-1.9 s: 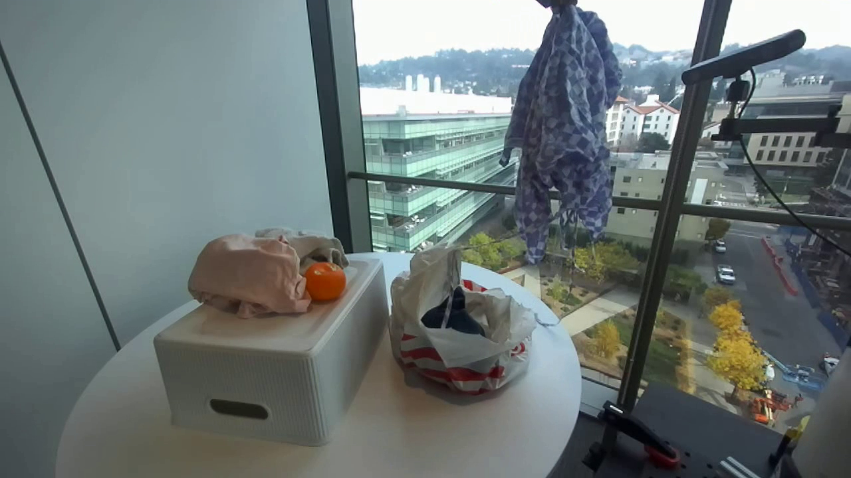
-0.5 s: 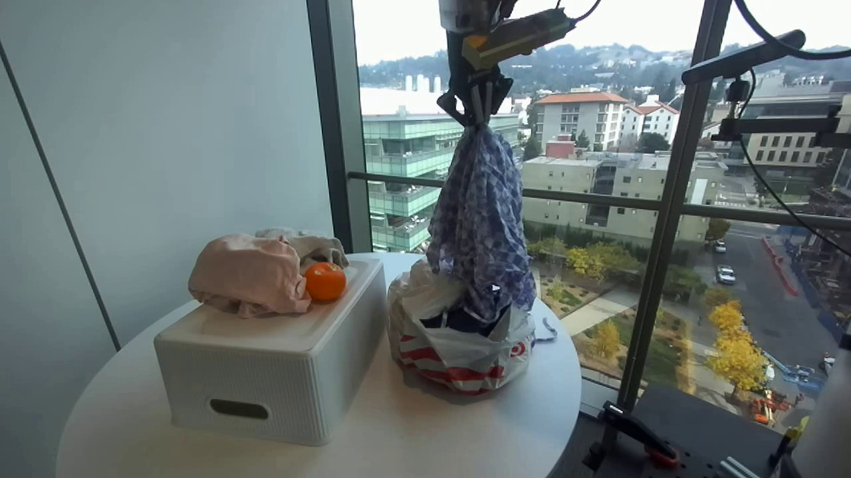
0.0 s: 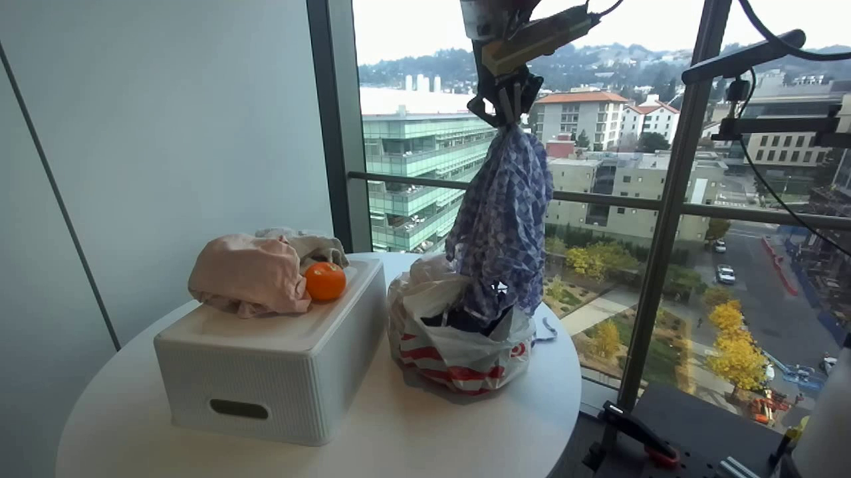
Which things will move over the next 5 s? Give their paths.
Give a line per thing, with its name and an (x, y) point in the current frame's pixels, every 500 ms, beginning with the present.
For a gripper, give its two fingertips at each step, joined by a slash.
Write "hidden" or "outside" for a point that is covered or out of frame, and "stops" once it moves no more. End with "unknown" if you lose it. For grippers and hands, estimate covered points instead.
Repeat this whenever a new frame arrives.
purple patterned cloth: (503, 226) (517, 247) (513, 280) (515, 305) (517, 329) (508, 336) (480, 328) (473, 325) (475, 330) stops
white and red plastic bag: (461, 331) (461, 332) (461, 335) (459, 336) (456, 337) (451, 340) stops
gripper: (512, 139)/(511, 139) (513, 165)/(511, 166) (512, 214)/(511, 215) (500, 244)/(499, 245) (503, 282)/(502, 283) (472, 309)/(471, 310) (416, 297)/(415, 297) (410, 303)/(409, 304) (417, 327)/(413, 330) (411, 267)/(389, 284) (416, 242)/(368, 278)

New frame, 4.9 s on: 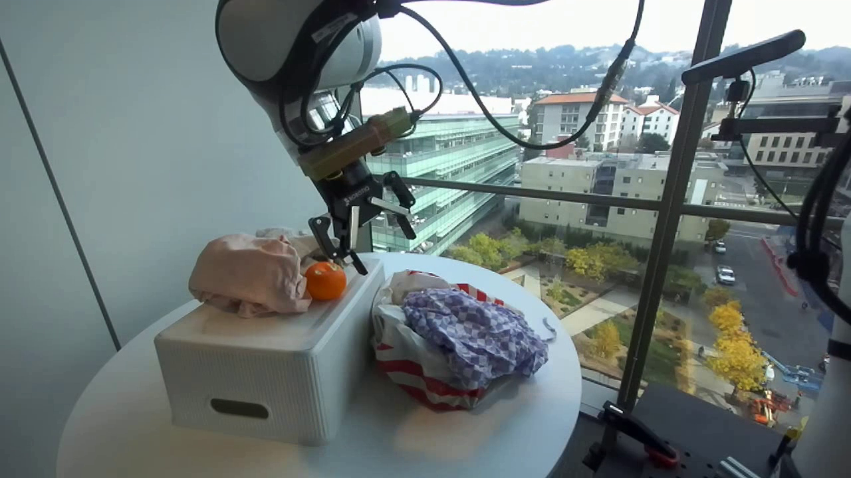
gripper: (410, 238)/(367, 270) (424, 257)/(369, 296) (429, 258)/(376, 297) (461, 254)/(417, 278) (493, 278)/(451, 294) (522, 288)/(480, 302) (535, 310)/(492, 319) (529, 332)/(486, 335) (521, 346)/(491, 346) (511, 346)/(506, 346) (497, 322)/(493, 321)

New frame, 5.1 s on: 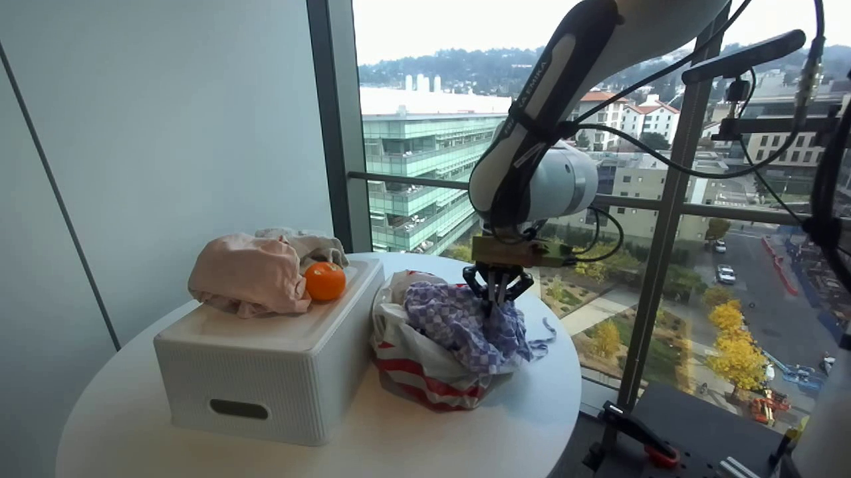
purple patterned cloth: (469, 325) (452, 312) (445, 315) (449, 326) (449, 329) (449, 323) stops
gripper: (494, 316)/(490, 316) (455, 275)/(452, 274) (426, 291)/(423, 290) (437, 325)/(434, 324) (433, 338)/(425, 336) (463, 313)/(434, 307) (489, 285)/(450, 277) (537, 277)/(496, 273) (565, 312)/(521, 312) (557, 342)/(518, 338) (557, 334)/(520, 332)

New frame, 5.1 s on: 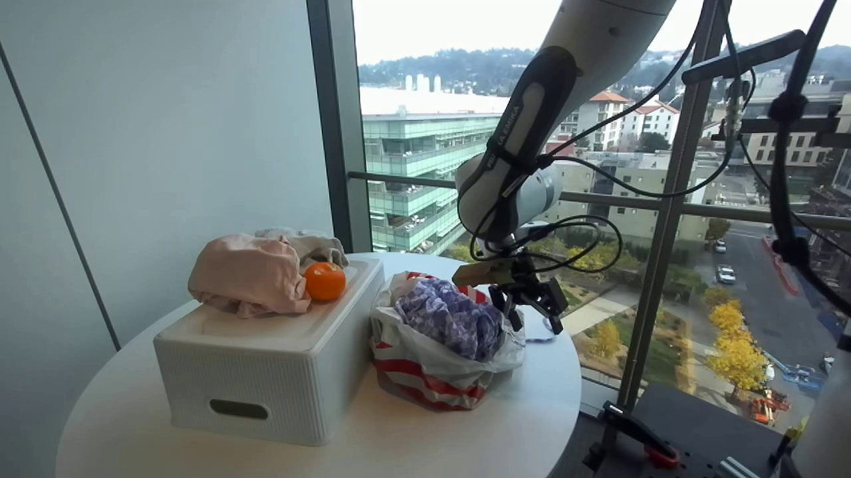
purple patterned cloth: (449, 319) (449, 319) (449, 319) (449, 319) (449, 319) (449, 319) (449, 318) (450, 313) (451, 308) (450, 297) (455, 285)
white and red plastic bag: (447, 344) (447, 344) (447, 344) (447, 344) (447, 344) (447, 344) (446, 344) (447, 340) (448, 336) (454, 316) (463, 284)
gripper: (558, 331)/(520, 329) (557, 334)/(513, 338) (556, 357)/(509, 361) (544, 360)/(498, 358) (535, 367)/(490, 359) (526, 374)/(483, 361) (515, 373)/(494, 365) (509, 366)/(508, 365) (506, 340)/(506, 339) (499, 274)/(498, 273) (492, 214)/(491, 214)

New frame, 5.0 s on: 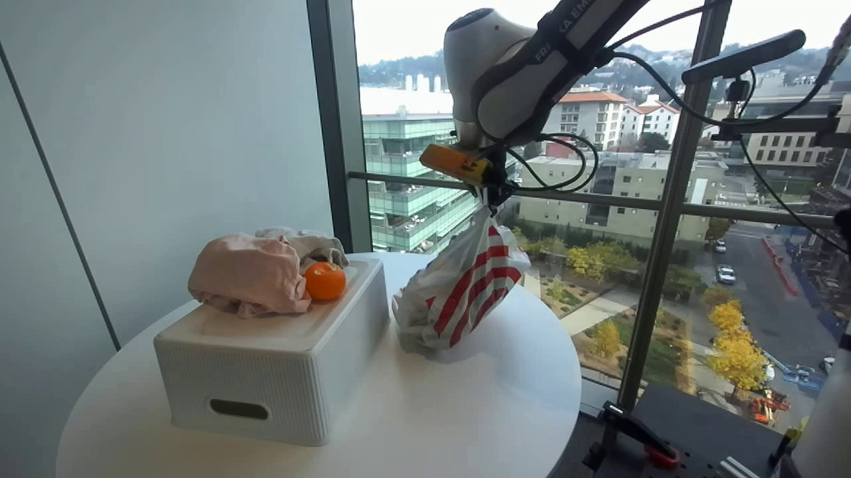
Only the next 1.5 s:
purple patterned cloth: (455, 285) (467, 284) (475, 287) (481, 289)
white and red plastic bag: (463, 284) (479, 289) (490, 300) (496, 309)
gripper: (492, 214)/(491, 214) (497, 200)/(497, 200) (488, 267)/(488, 266) (509, 286)/(496, 287)

